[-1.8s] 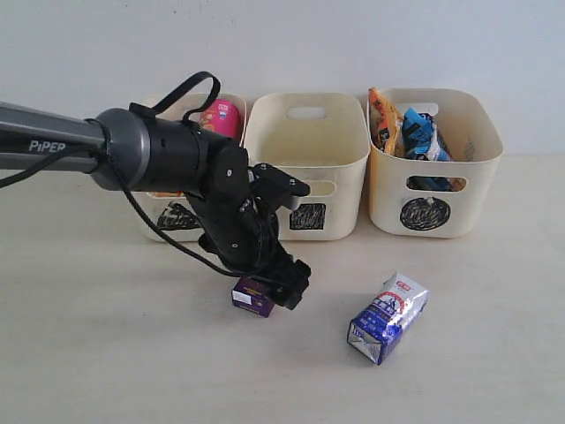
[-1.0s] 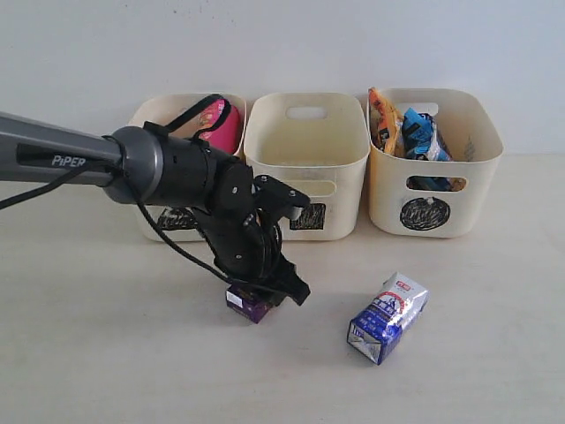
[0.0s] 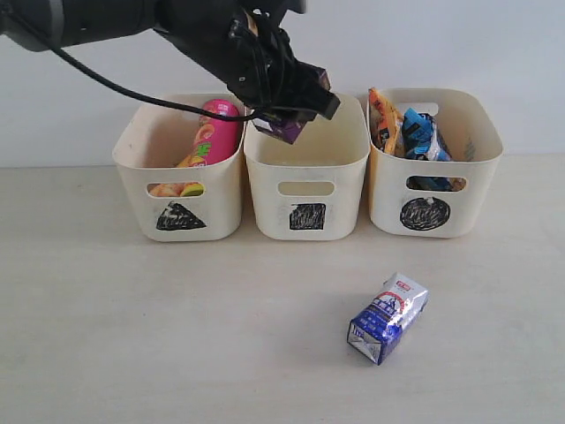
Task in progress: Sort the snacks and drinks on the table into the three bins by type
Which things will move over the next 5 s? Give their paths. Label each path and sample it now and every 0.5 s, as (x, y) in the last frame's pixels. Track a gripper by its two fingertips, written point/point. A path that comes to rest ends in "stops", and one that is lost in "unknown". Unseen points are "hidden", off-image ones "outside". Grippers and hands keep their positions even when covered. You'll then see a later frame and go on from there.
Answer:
small purple drink carton: (294, 108) (293, 120) (299, 173) (304, 205) (304, 205) (304, 205) (304, 205) hidden (304, 205) stops
blue and white milk carton: (388, 318) (388, 318) (388, 318) (388, 318) (388, 318) (388, 318) (388, 318) (381, 314) (381, 215) (325, 116) (315, 153)
robot's left gripper: (282, 100)/(315, 115) (293, 108)/(322, 123) (280, 114)/(325, 138) (274, 117)/(283, 123) (313, 175)/(315, 177) (394, 233)/(397, 236) (378, 268)/(433, 332) (364, 297)/(418, 355) (381, 215)/(407, 241) (322, 111)/(347, 133) (306, 80)/(343, 106)

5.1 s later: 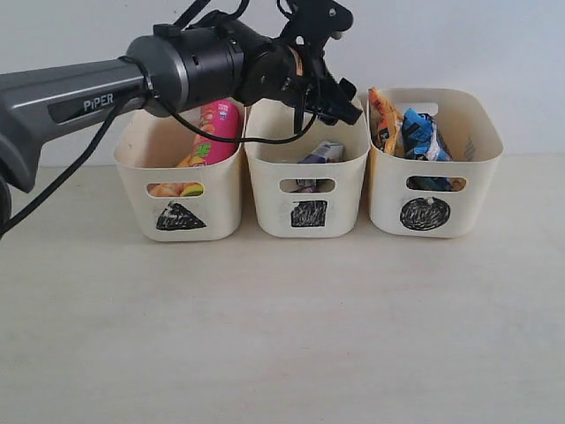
robot's left gripper: (305, 76)/(347, 104) (280, 111)/(286, 115) (229, 133)/(232, 135) (216, 195)/(219, 197) (157, 255)/(160, 257) (116, 195)/(120, 197) outside outside outside outside outside

